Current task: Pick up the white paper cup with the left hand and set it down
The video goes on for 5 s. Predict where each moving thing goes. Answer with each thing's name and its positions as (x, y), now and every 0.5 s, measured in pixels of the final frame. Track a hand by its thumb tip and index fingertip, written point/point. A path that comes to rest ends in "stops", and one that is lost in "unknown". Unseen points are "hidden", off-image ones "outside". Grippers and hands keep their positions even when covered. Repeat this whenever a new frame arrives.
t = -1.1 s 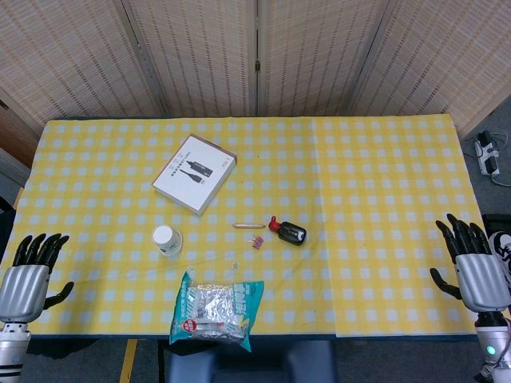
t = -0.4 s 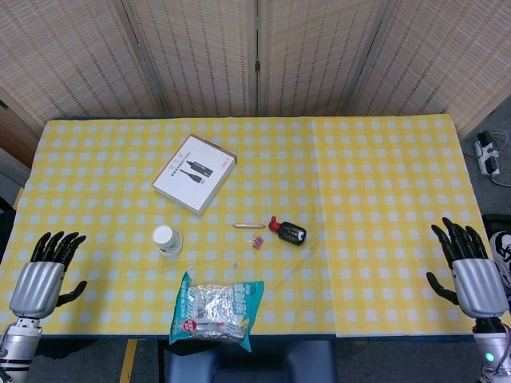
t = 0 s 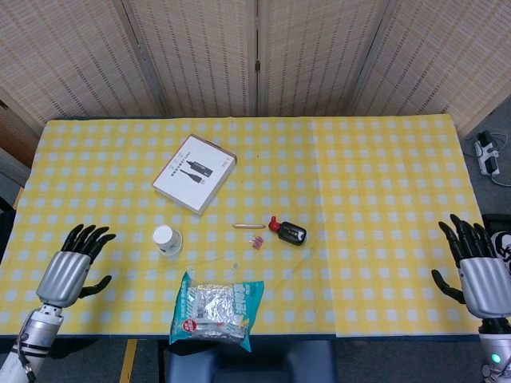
white paper cup: (168, 240) (168, 240) (168, 240) (168, 240) (168, 240) (168, 240) (167, 236) (167, 234) (164, 233) (156, 231) (161, 235)
white paper cup: (168, 242) (168, 242) (168, 242) (168, 242) (168, 242) (168, 241) (168, 238) (169, 235) (166, 235) (157, 233) (163, 237)
left hand: (110, 277)/(114, 235) (152, 263)/(171, 227) (158, 251)/(177, 219) (161, 247)/(177, 223) (160, 246)/(174, 224) (159, 244)/(171, 223) (157, 241)/(168, 221) (154, 239)/(165, 217) (151, 239)/(161, 216) (145, 238)/(153, 215) (147, 240)/(156, 218)

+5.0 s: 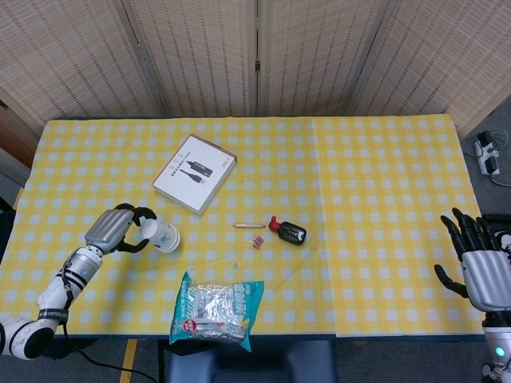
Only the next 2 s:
white paper cup: (161, 235) (145, 228) (127, 224) (115, 230) (123, 235)
left hand: (147, 240)/(156, 218) (135, 236)/(144, 213) (118, 233)/(126, 209) (107, 239)/(114, 216) (116, 242)/(122, 220)

